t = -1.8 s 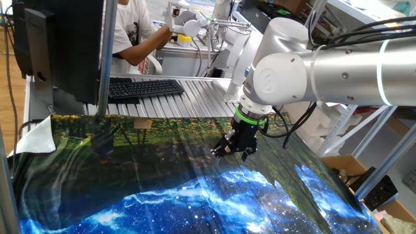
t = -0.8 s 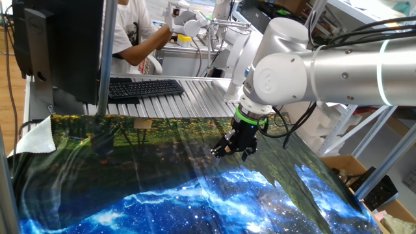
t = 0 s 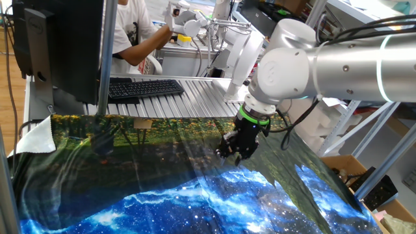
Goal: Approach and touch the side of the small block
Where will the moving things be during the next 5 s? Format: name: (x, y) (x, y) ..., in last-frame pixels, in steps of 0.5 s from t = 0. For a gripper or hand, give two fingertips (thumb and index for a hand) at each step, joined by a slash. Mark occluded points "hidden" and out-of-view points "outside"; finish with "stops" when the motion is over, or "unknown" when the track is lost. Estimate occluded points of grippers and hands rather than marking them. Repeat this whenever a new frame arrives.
gripper: (219, 164)/(237, 165) (225, 166)/(230, 166) (227, 166)/(227, 166) (227, 166)/(227, 166) (227, 166)/(227, 166) (226, 164)/(226, 164) (220, 158)/(220, 158) (218, 155)/(218, 155) (218, 153)/(218, 153) (221, 149)/(221, 149) (222, 147)/(222, 147)

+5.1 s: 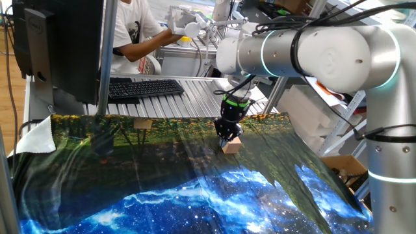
human hand on the right: (183, 31)/(187, 33) (185, 30)/(189, 32) (186, 29)/(190, 32) (188, 29)/(193, 31) (190, 29)/(196, 31) (190, 29)/(196, 31) (190, 29)/(196, 31) (190, 29)/(196, 31) (190, 29)/(195, 31) stops
gripper: (223, 146)/(223, 146) (225, 143)/(225, 143) (228, 139)/(228, 139) (232, 135)/(232, 135) (237, 131)/(237, 131) stops

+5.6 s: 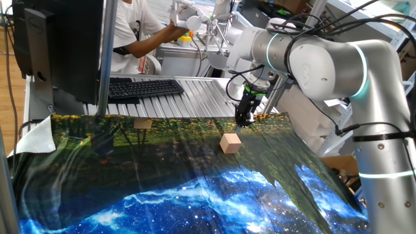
human hand on the left: (177, 13)/(182, 9) (180, 14)/(185, 10) (181, 15)/(185, 11) (181, 16)/(186, 12) (181, 19)/(186, 15) (180, 21)/(185, 17) (179, 23)/(183, 19) (177, 26)/(181, 22) stops
human hand on the right: (185, 25)/(190, 27) (187, 27)/(192, 29) (187, 28)/(192, 30) (187, 31)/(193, 32) (187, 33)/(193, 35) (186, 35)/(191, 37) (184, 37)/(190, 39) (182, 40)/(187, 42) stops
gripper: (237, 132)/(237, 132) (239, 134)/(239, 134) (240, 138)/(240, 138) (241, 140)/(241, 140) (241, 144)/(241, 144) (240, 147)/(240, 147) (238, 149)/(238, 149) (237, 152)/(237, 152) (236, 152)/(236, 152) (235, 150)/(235, 150) (234, 149)/(234, 149)

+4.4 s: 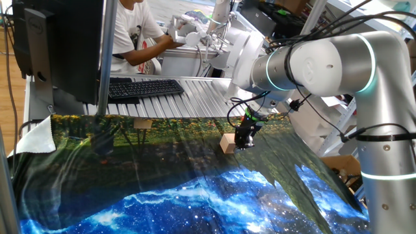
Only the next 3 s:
human hand on the left: (176, 28)/(180, 24) (176, 26)/(180, 22) (176, 27)/(181, 23) (178, 25)/(182, 21) (180, 22)/(184, 18) (175, 24)/(186, 30) (175, 40)/(182, 45)
human hand on the right: (181, 42)/(186, 44) (181, 40)/(186, 42) (181, 40)/(187, 42) (183, 39)/(188, 41) (186, 36)/(191, 38) (187, 33)/(192, 35) (187, 33)/(192, 35)
gripper: (236, 151)/(236, 151) (234, 148)/(234, 148) (235, 150)/(235, 150) (236, 151)/(236, 151) (239, 148)/(239, 148) (242, 144)/(242, 144) (242, 144)/(242, 144)

